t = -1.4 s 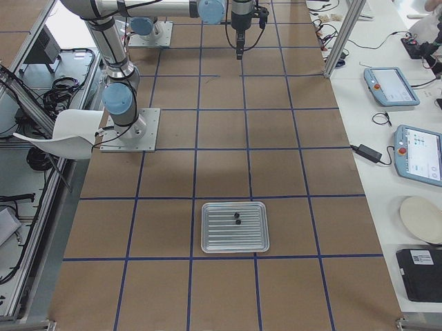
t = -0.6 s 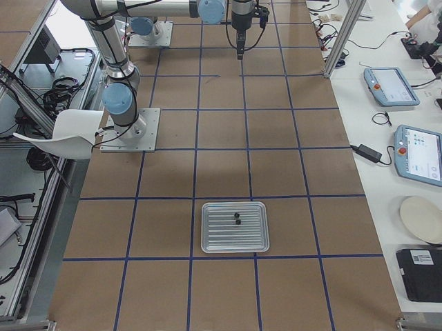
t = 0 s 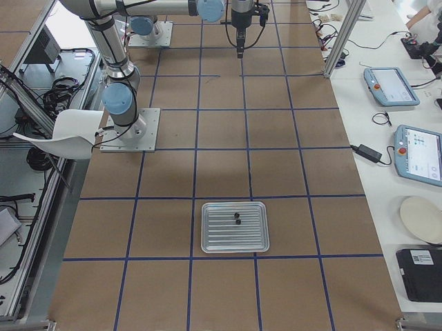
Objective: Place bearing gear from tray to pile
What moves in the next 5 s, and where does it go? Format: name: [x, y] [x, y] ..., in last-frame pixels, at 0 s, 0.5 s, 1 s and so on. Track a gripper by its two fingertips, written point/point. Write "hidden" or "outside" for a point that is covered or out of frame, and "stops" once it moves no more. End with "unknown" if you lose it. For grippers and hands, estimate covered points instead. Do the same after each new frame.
robot's right gripper: [241, 44]/[240, 57] [238, 46]/[238, 59] [245, 62]/[244, 77] [251, 115]/[252, 133] [248, 173]/[251, 193] [241, 199]/[248, 220] [234, 206]/[251, 220] [230, 209]/[251, 216] [227, 211]/[248, 214] [226, 211]/[247, 214] [226, 214]/[248, 217]

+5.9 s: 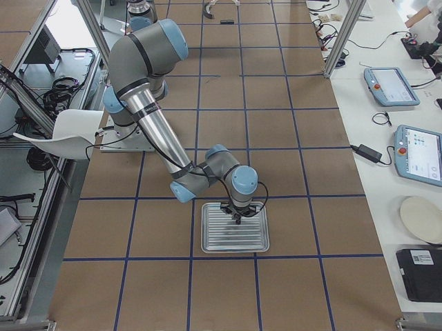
small black bearing gear: [236, 215] [239, 195] [241, 174] [245, 126] [243, 88] [233, 64] [233, 65] hidden hidden [233, 66] [233, 66]
robot's left gripper: outside outside outside outside outside outside outside/[232, 0] [232, 1]/[231, 10] [234, 26]/[232, 36] [236, 45]/[234, 54] [235, 54]/[233, 64]
robot's right gripper: [234, 217]/[239, 217] [233, 209]/[238, 211] [239, 168]/[243, 171] [249, 120]/[252, 123] [242, 83]/[243, 86] [233, 62]/[233, 65] [235, 58]/[236, 67] [251, 65]/[251, 78] [265, 93]/[264, 108] [261, 135]/[260, 152] [248, 174]/[248, 193]

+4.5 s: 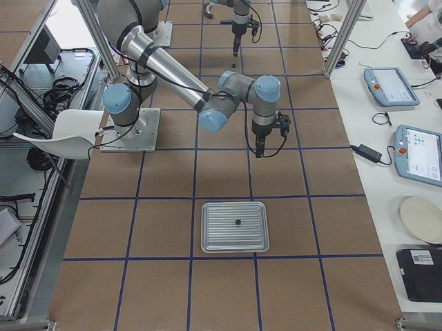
small black bearing gear: [238, 222] [238, 222] [238, 222] [238, 222] [238, 222] [238, 222] [242, 211] [247, 196] [250, 171] [250, 121] [245, 85]
robot's left gripper: [236, 46]/[234, 56] [235, 55]/[233, 64] [232, 58]/[230, 67] [232, 61]/[230, 67] [231, 63]/[231, 66] [234, 58]/[234, 60] [246, 30]/[246, 32] [245, 7]/[245, 8] [234, 3]/[235, 5] [227, 11]/[227, 12] [225, 10]/[225, 13]
robot's right gripper: [260, 139]/[259, 156] [248, 178]/[248, 197] [243, 202]/[248, 222] [238, 211]/[242, 230] [237, 214]/[240, 228] [238, 217]/[239, 225] [238, 218]/[239, 223] [240, 205]/[241, 210] [251, 165]/[251, 169] [254, 116]/[254, 120] [242, 75]/[241, 78]

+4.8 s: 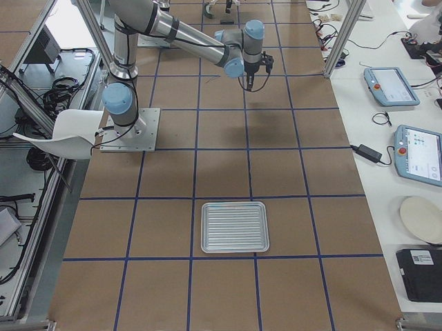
small black bearing gear: [249, 90] [238, 76] [227, 63] [228, 67] [228, 68] [228, 68] [228, 68] [228, 68] [228, 68] hidden hidden
robot's left gripper: [225, 12]/[225, 13] [227, 5]/[227, 10] outside/[235, 6] [243, 6]/[242, 13] [246, 21]/[244, 29] [242, 37]/[241, 47] [235, 54]/[233, 64] [229, 61]/[228, 70] [228, 63]/[227, 71] [229, 66]/[228, 68] [240, 45]/[239, 47]
robot's right gripper: [248, 87]/[248, 90] [230, 63]/[229, 66] [227, 61]/[226, 64] [236, 57]/[234, 68] [245, 61]/[245, 74] [241, 51]/[243, 64] [242, 46]/[244, 60] [239, 38]/[241, 52] stops

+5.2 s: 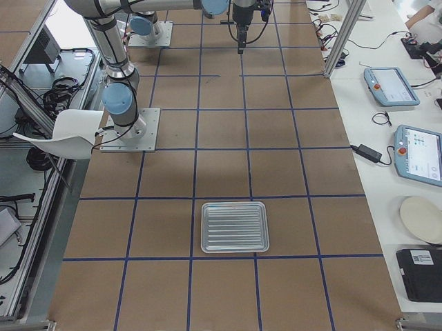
robot's left gripper: [245, 29]/[245, 31] [237, 7]/[237, 8] [228, 3]/[228, 5] [227, 6]/[228, 8] [228, 7]/[228, 9] [227, 7]/[228, 9] outside/[232, 4] outside/[240, 0] outside/[241, 6] outside/[233, 7] outside/[225, 0]

